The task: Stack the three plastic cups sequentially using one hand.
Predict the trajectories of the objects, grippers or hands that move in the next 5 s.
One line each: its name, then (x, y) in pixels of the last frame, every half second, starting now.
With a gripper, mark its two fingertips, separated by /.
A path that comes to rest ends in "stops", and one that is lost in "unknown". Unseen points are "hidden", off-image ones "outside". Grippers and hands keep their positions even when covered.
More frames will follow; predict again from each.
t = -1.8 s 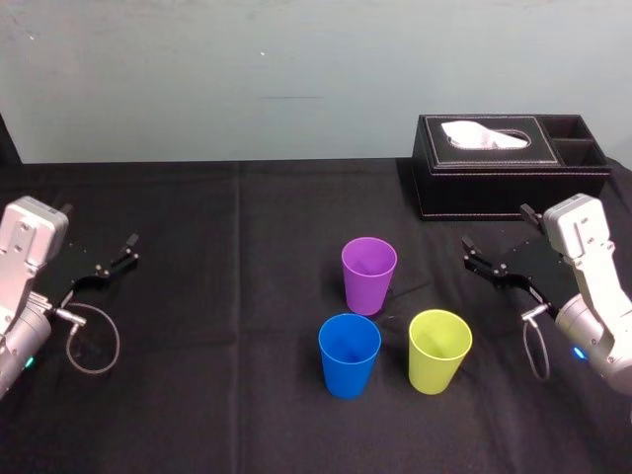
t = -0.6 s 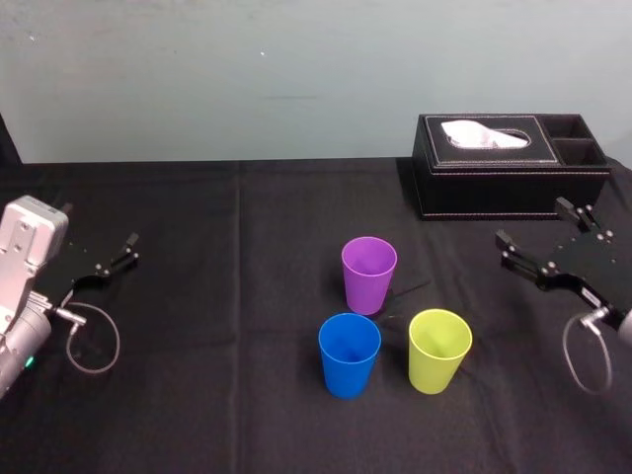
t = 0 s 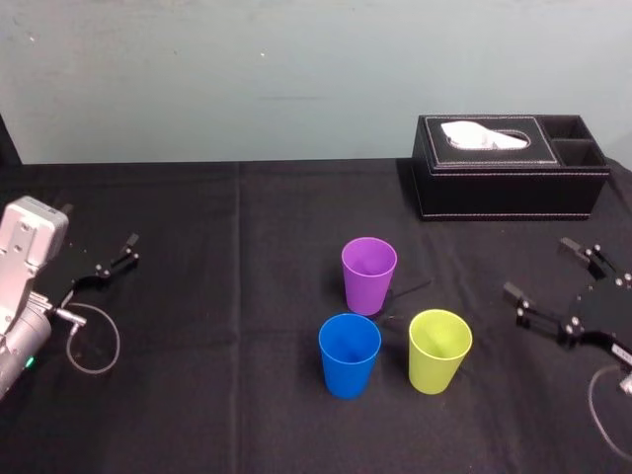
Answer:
robot's right gripper: (502, 286)/(554, 245) (497, 338)/(545, 290) (476, 376)/(520, 327) (456, 393)/(499, 344) (444, 391)/(486, 344) (436, 381)/(478, 337) (428, 375)/(470, 331) (410, 362)/(452, 320) (404, 354)/(445, 314) (409, 349)/(441, 318) (410, 348)/(441, 318)

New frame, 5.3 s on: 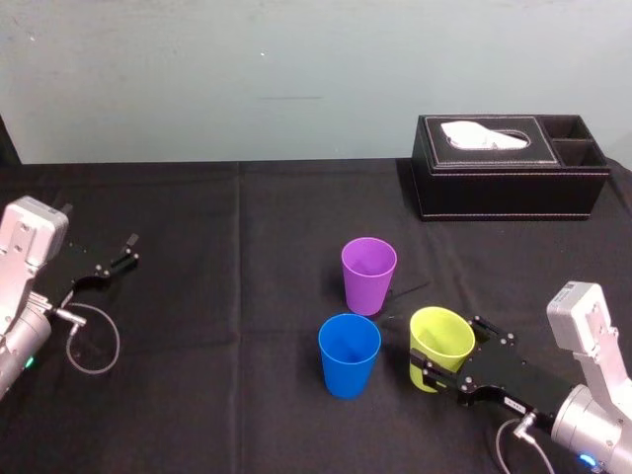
lime green plastic cup: (440, 348) (449, 323) (455, 264) (421, 235) (401, 231) (393, 230) (386, 230) (380, 229) (376, 228) (371, 235) (370, 239)
robot's right gripper: (410, 348)/(441, 317) (417, 325)/(452, 292) (419, 261)/(457, 229) (384, 229)/(424, 200) (367, 227)/(406, 200) (357, 230)/(395, 204) (352, 229)/(390, 203) (349, 226)/(387, 200) (346, 225)/(383, 199) (341, 233)/(378, 207) (341, 236)/(378, 210)

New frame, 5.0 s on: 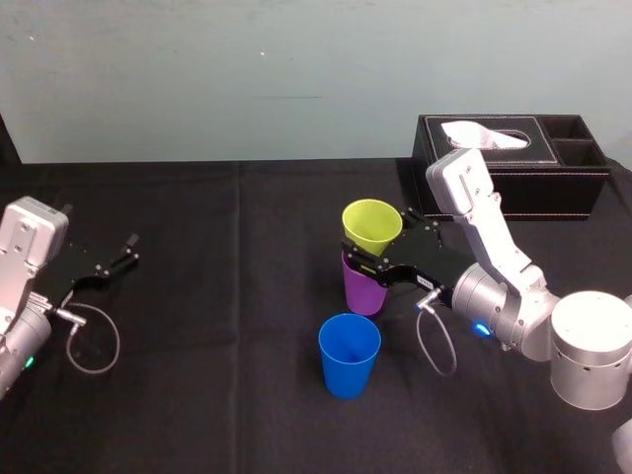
lime green plastic cup: (370, 239) (369, 268) stops
robot's right gripper: (341, 236)/(378, 210) (337, 241)/(385, 207) (342, 239)/(391, 203) (381, 270)/(429, 232) (391, 340)/(433, 295) (375, 373)/(416, 325) (360, 377)/(401, 328) (346, 375)/(387, 326) (331, 372)/(370, 325) (310, 369)/(350, 322) (315, 363)/(347, 326)

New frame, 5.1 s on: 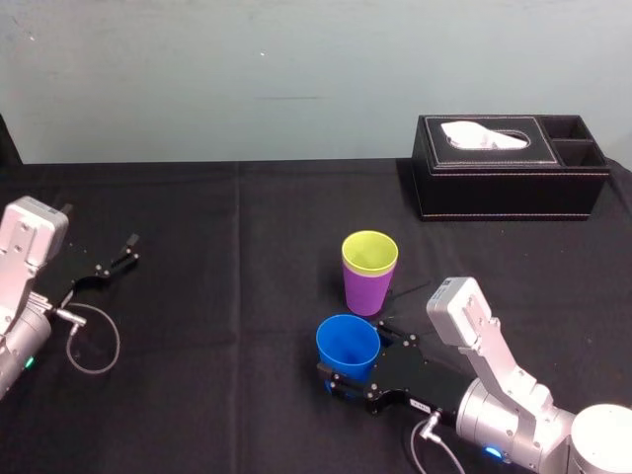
blue plastic cup: (348, 355) (349, 353) (370, 319) (386, 259) (382, 227) (376, 219) (375, 217) (376, 218) (373, 221) (372, 236) (371, 254)
robot's right gripper: (316, 362)/(347, 327) (318, 360)/(347, 326) (339, 322)/(372, 289) (351, 261)/(388, 231) (349, 224)/(387, 196) (346, 216)/(383, 191) (343, 216)/(380, 191) (345, 216)/(382, 192) (342, 220)/(378, 196) (339, 229)/(374, 206) (337, 231)/(377, 204)

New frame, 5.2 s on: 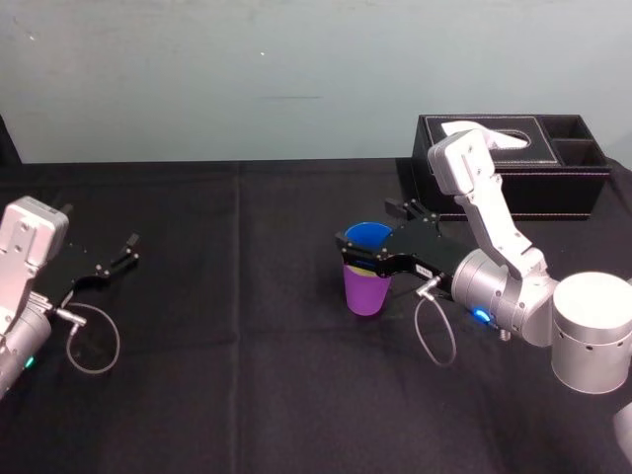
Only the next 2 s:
robot's right gripper: (335, 233)/(382, 202) (334, 233)/(382, 201) (349, 234)/(398, 201) (417, 215)/(471, 189) (465, 224)/(520, 203)

